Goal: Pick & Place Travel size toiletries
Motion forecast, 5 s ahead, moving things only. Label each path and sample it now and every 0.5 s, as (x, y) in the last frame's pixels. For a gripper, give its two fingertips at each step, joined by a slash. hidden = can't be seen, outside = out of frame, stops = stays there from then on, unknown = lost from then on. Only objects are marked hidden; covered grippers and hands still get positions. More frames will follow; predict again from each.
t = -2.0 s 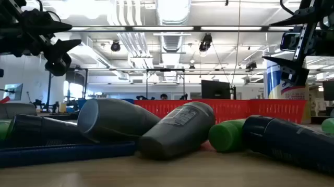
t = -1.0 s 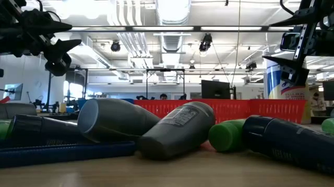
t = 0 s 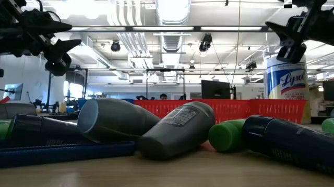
gray roll-on bottle: hidden hidden hidden hidden (332, 110) (320, 85) (297, 52) (259, 49) (226, 36) (217, 23) (221, 21)
robot's left gripper: (79, 46)/(70, 33) (79, 47)/(71, 33) (79, 47)/(71, 33) (79, 47)/(71, 33) (79, 47)/(71, 34) (88, 47)/(87, 33) (88, 53)/(88, 41) (109, 20)/(108, 7) (158, 23)/(156, 19) (187, 3)/(182, 8) outside/(199, 4)
robot's right gripper: (272, 2)/(263, 23) (295, 24)/(302, 49) outside outside outside outside (318, 55)/(309, 64) (262, 55)/(260, 64) (227, 33)/(225, 46) (224, 25)/(222, 39) (226, 20)/(223, 35)

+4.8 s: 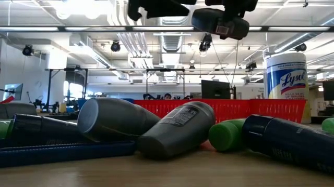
gray roll-on bottle: (220, 24) (222, 16) (223, 10) (221, 10) (201, 33) (171, 58) (159, 73) hidden hidden hidden hidden
robot's left gripper: (196, 1)/(190, 11) outside/(204, 11) outside/(213, 11) outside/(217, 7) (208, 23)/(204, 33) (163, 55)/(169, 60) (147, 69)/(162, 64) (162, 84)/(182, 81) (149, 69)/(169, 65) (25, 83)/(40, 83) outside
robot's right gripper: (226, 22)/(224, 37) (229, 12)/(225, 30) (230, 2)/(225, 22) (228, 2)/(222, 22) (224, 14)/(219, 36) (236, 17)/(242, 29) (244, 23)/(252, 29) (247, 26)/(254, 31) (251, 28)/(256, 33) (253, 42)/(256, 45) (247, 40)/(252, 45)

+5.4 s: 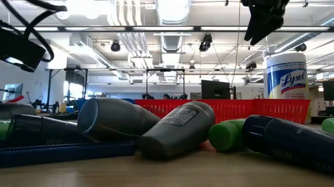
gray roll-on bottle: (11, 113) (19, 113) (85, 47) (138, 40) (154, 40) (161, 41) (162, 44) (173, 73) (176, 89) hidden hidden
robot's left gripper: outside outside (81, 64)/(84, 56) (134, 58)/(137, 54) (154, 57)/(158, 53) (156, 56)/(160, 53) (156, 57)/(162, 53) (122, 61)/(130, 55) (118, 56)/(128, 49) (117, 58)/(127, 52) (114, 63)/(120, 58)
robot's right gripper: (246, 42)/(251, 46) (236, 31)/(238, 50) (185, 12)/(193, 44) (162, 11)/(173, 44) (160, 17)/(173, 49) (160, 23)/(171, 49) (161, 35)/(168, 51) (173, 67)/(181, 79) (177, 87)/(184, 95) (171, 76)/(178, 88) (172, 71)/(179, 77)

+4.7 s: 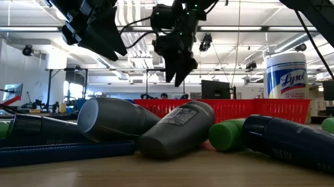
gray roll-on bottle: (118, 121) (118, 121) (118, 121) (118, 121) (118, 121) (118, 121) (118, 121) (129, 113) (147, 99) (165, 85) (171, 94)
gray roll-on bottle: (177, 130) (177, 130) (177, 130) (177, 130) (177, 130) (177, 130) (182, 130) stops
robot's left gripper: (117, 58)/(127, 53) (107, 68)/(109, 64) (102, 75)/(97, 73) (120, 70)/(124, 57) (135, 72)/(153, 51) (127, 105)/(166, 89) (117, 141)/(144, 147) (119, 142)/(135, 147) (155, 61)/(176, 52) (161, 94)/(178, 89) (159, 103)/(188, 93)
robot's right gripper: (169, 81)/(177, 86) (187, 65)/(192, 73) (232, 43)/(241, 61) (305, 30)/(304, 56) outside/(330, 58) outside/(329, 60) outside/(329, 62) outside/(327, 64) (309, 31)/(307, 56) (302, 31)/(304, 55) (300, 32)/(303, 55)

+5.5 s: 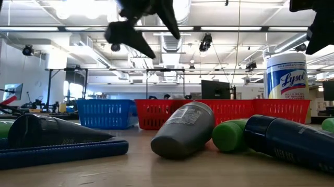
robot's left gripper: (155, 57)/(179, 38) (164, 56)/(186, 14) (141, 77)/(169, 45) (160, 22)/outside (150, 23)/outside (172, 41)/outside (175, 82)/(209, 48) (63, 93)/(89, 74) outside outside outside
robot's right gripper: (316, 26)/(310, 54) (315, 24)/(310, 52) outside outside/(317, 35) outside/(303, 20) outside/(299, 26) outside/(312, 25) outside/(320, 26) outside/(314, 33) (330, 2)/(316, 39) (330, 1)/(316, 39)

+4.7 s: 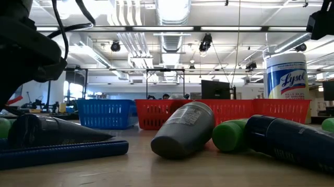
small green bottle: (6, 129) (7, 130) (8, 130) (59, 87) (94, 77) (105, 96) (106, 116) (106, 121) stops
dark navy tube: (54, 133) (54, 133) (54, 133) (54, 133) (54, 133) (54, 133) (54, 133) (54, 133) (54, 133) (56, 133) (62, 133)
robot's left gripper: outside outside outside (58, 85)/(78, 75) (106, 78)/(118, 74) (106, 97)/(118, 95) (105, 100)/(120, 98) (119, 76)/(136, 67) (97, 71)/(118, 58) (60, 109)/(96, 100) (33, 147)/(74, 150)
robot's right gripper: (330, 1)/(316, 39) (330, 1)/(316, 39) (330, 1)/(316, 39) (330, 1)/(316, 39) (326, 3)/(313, 39) (325, 4)/(313, 40) (326, 5)/(313, 40) (327, 4)/(314, 40) (327, 4)/(314, 40) (330, 3)/(317, 40) outside/(320, 39)

